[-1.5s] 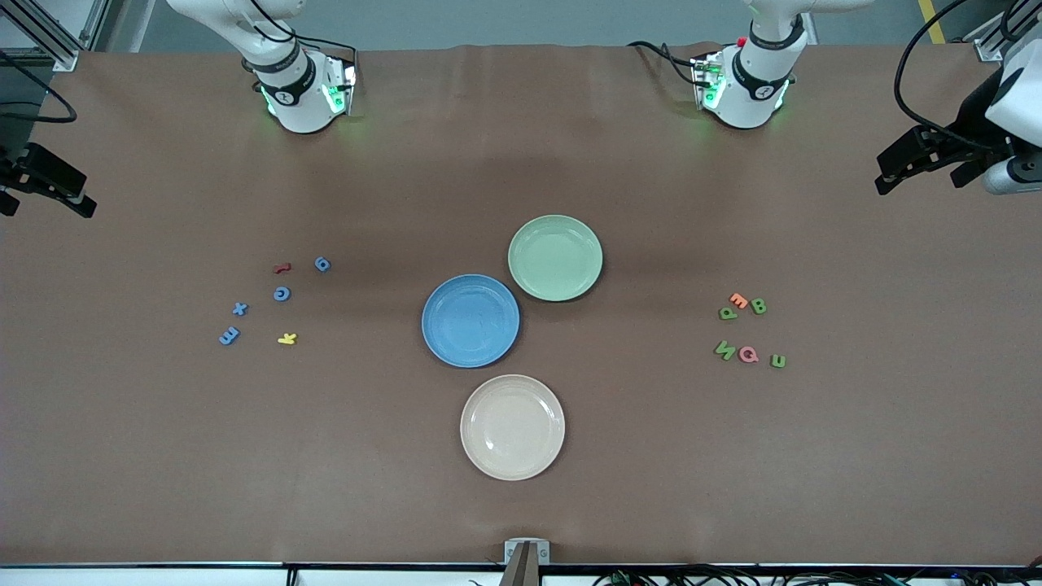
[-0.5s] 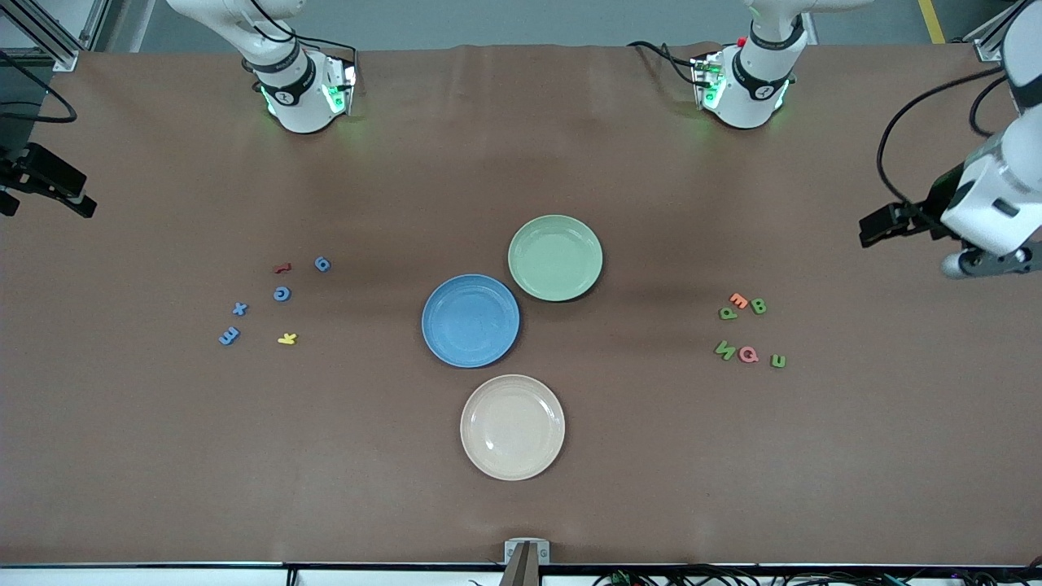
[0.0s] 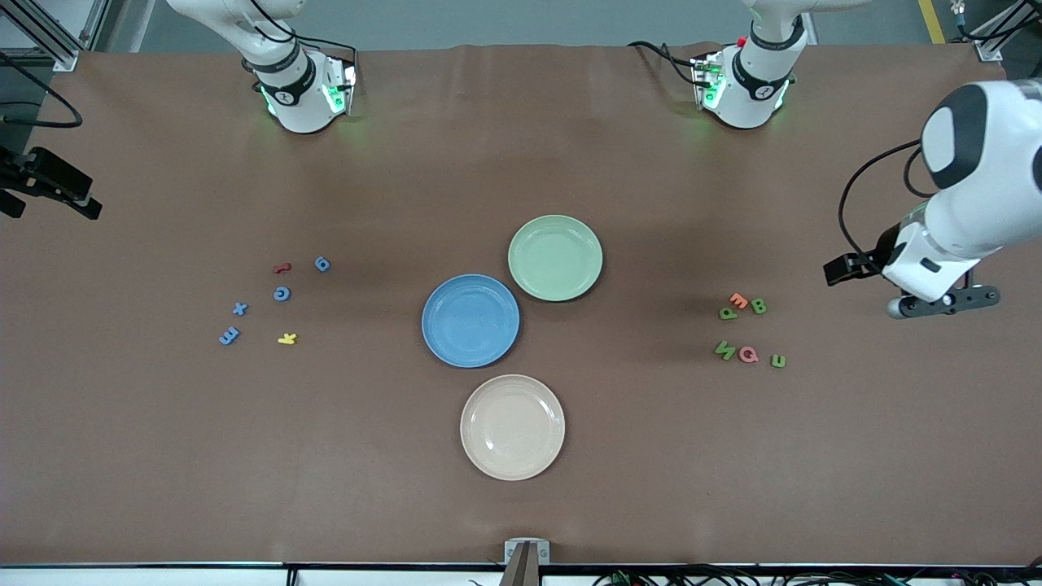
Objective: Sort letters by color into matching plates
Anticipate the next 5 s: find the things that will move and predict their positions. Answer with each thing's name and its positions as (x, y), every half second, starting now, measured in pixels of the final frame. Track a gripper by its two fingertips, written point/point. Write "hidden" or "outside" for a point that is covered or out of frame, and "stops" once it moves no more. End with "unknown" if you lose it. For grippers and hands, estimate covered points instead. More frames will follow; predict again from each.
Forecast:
robot's left gripper: (829, 282)/(881, 274) (794, 301)/(833, 294) (769, 313)/(800, 307) (749, 311)/(776, 306) (750, 311)/(772, 307) (759, 316)/(771, 314) (782, 323)/(795, 321) (770, 316)/(785, 314) (702, 289)/(717, 287) (640, 257)/(655, 255) (579, 247)/(591, 244)
robot's right gripper: (27, 213)/(98, 214) (70, 248)/(133, 251) (127, 296)/(177, 301) (179, 306)/(223, 310) (199, 318)/(237, 327) (212, 322)/(242, 334) (212, 332)/(238, 344) (222, 335)/(240, 343) (226, 337)/(237, 342) (219, 341)/(230, 344) (241, 326)/(254, 328)

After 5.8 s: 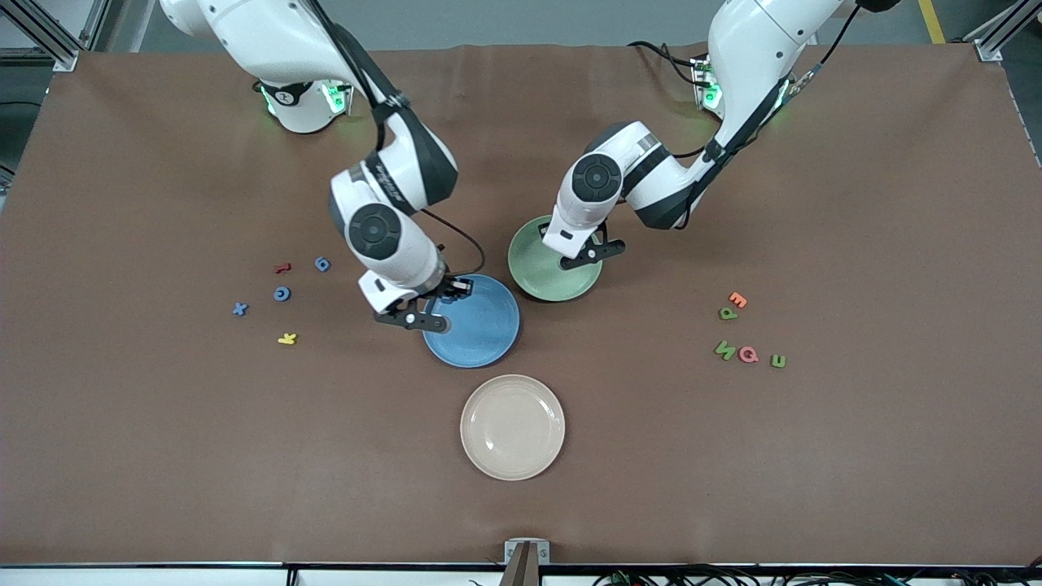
blue letter E: (462, 288) (471, 294) (480, 299) stops
robot's left gripper: (560, 235)/(571, 232) (556, 247)/(576, 239) (587, 282)/(624, 270) (659, 314)/(694, 308) (715, 330)/(748, 332) (712, 323)/(741, 327) (713, 320)/(741, 323) (712, 317)/(739, 321) stops
robot's right gripper: (444, 294)/(457, 296) (478, 294)/(489, 295) (467, 298)/(492, 300) (389, 293)/(435, 298) (249, 298)/(298, 297) (188, 301)/(233, 302) (198, 301)/(239, 303) (211, 306)/(249, 308) (222, 309)/(249, 310) (229, 309)/(246, 310) (233, 310)/(244, 310)

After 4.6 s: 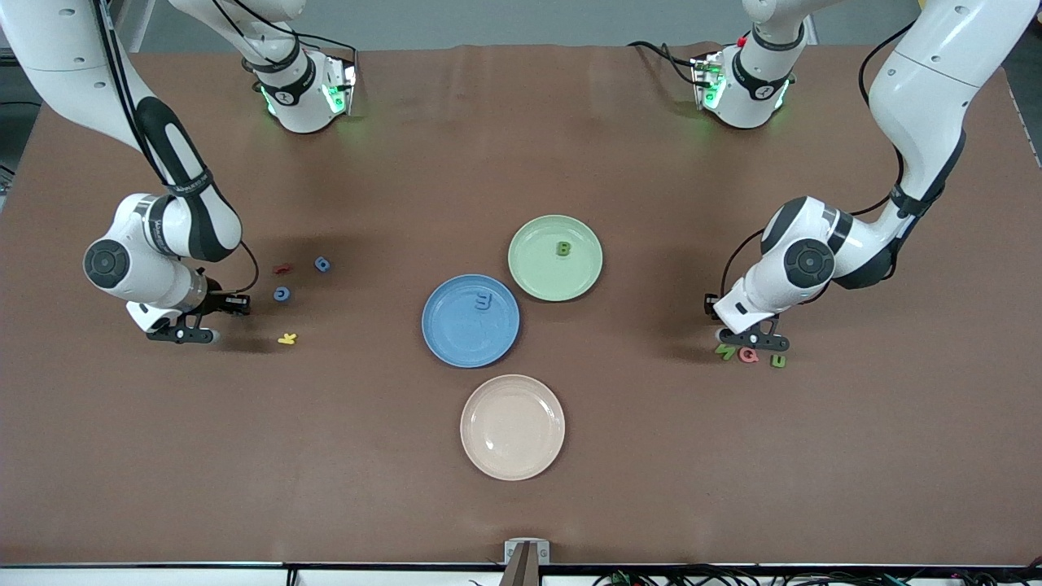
blue letter x: (239, 308) (239, 308) hidden hidden hidden hidden hidden (495, 321) stops
robot's left gripper: (714, 316)/(733, 319) (715, 316)/(732, 319) (719, 333)/(736, 336) (714, 343)/(732, 346) (684, 331)/(703, 332) (648, 312)/(666, 310) (596, 282)/(613, 278) (563, 257)/(580, 251) (564, 262)/(588, 253) (572, 291)/(612, 275) (625, 331)/(667, 316)
robot's right gripper: (231, 310)/(245, 310) (232, 310)/(244, 311) (238, 310)/(250, 309) (295, 297)/(308, 298) (425, 281)/(437, 285) (477, 305)/(489, 308) (487, 313)/(498, 317) (487, 317)/(502, 321) (457, 303)/(498, 316) (363, 290)/(411, 300) (295, 293)/(342, 296)

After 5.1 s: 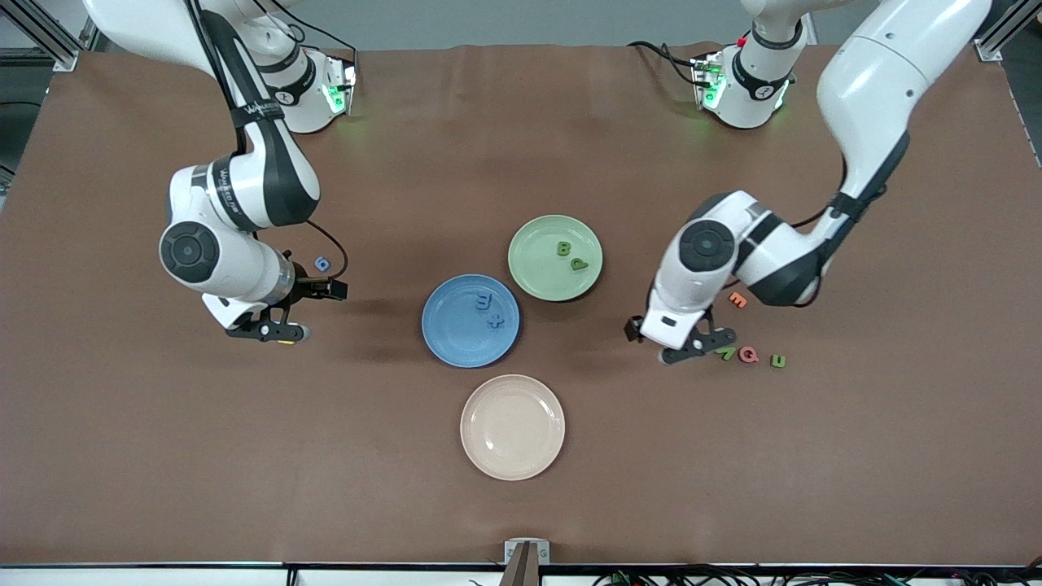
robot's left gripper: (642, 339)/(684, 325) (706, 354)/(747, 349) (710, 356)/(745, 351) (718, 362)/(747, 345) (722, 358)/(745, 337) (721, 356)/(739, 340) (718, 357)/(731, 349) (682, 358)/(697, 352) (655, 346)/(671, 341) (624, 337)/(641, 333) (605, 332)/(623, 329)
robot's right gripper: (294, 292)/(339, 294) (289, 272)/(330, 276) (289, 271)/(328, 276) (294, 267)/(328, 273) (297, 266)/(328, 272) (301, 267)/(329, 273) (303, 268)/(329, 274) (313, 266)/(335, 271) (317, 268)/(331, 271) (317, 268)/(330, 272) (322, 277)/(336, 281)

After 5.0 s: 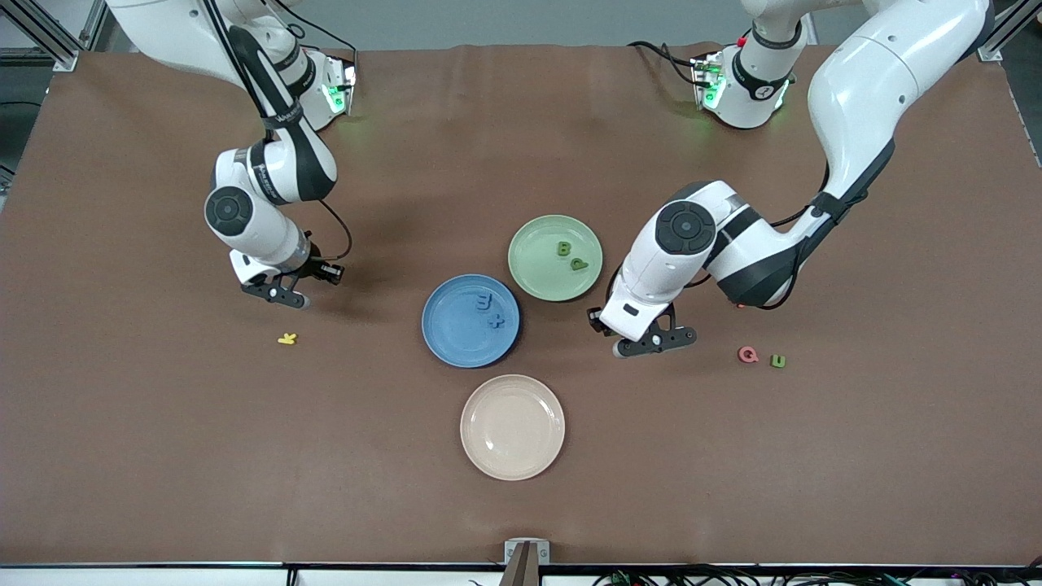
robot's left gripper: (605, 332)/(623, 329) (606, 326)/(622, 321) (565, 287)/(580, 279) (548, 254)/(562, 246) (533, 260)/(558, 241) (592, 321)/(627, 294) (697, 362)/(736, 342) (766, 363)/(809, 358) (766, 360)/(799, 363) (767, 358)/(793, 361) (769, 360)/(781, 361)
robot's right gripper: (322, 277)/(336, 281) (361, 287)/(377, 292) (437, 298)/(453, 302) (451, 308)/(466, 312) (441, 307)/(470, 315) (365, 299)/(410, 307) (293, 304)/(338, 300) (262, 305)/(304, 296) (254, 299)/(295, 292) (262, 295)/(296, 289) (268, 297)/(293, 292)

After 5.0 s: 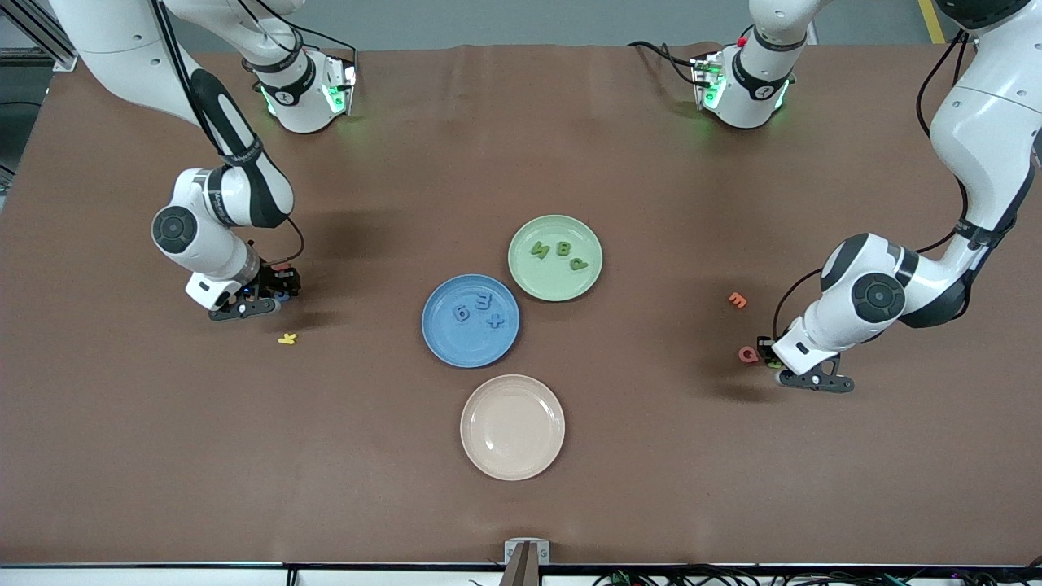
round blue letter G: (282, 293) hidden hidden hidden hidden (471, 340) stops
green letter u: (778, 360) (780, 373) (749, 368) (689, 349) hidden hidden hidden hidden hidden hidden hidden
robot's left gripper: (769, 360)/(781, 361) (776, 374)/(789, 376) (745, 369)/(758, 371) (685, 350)/(698, 350) (641, 334)/(654, 333) (636, 325)/(649, 323) (634, 317)/(648, 314) (614, 303)/(627, 301) (564, 271)/(577, 268) (533, 243)/(545, 238) (551, 250)/(562, 245)
robot's right gripper: (268, 296)/(293, 292) (273, 297)/(288, 294) (270, 303)/(285, 300) (304, 305)/(321, 305) (432, 303)/(448, 306) (460, 334)/(476, 337) (459, 336)/(480, 341) (425, 302)/(471, 311) (259, 223)/(317, 229) (132, 198)/(191, 200) (71, 188)/(134, 190)

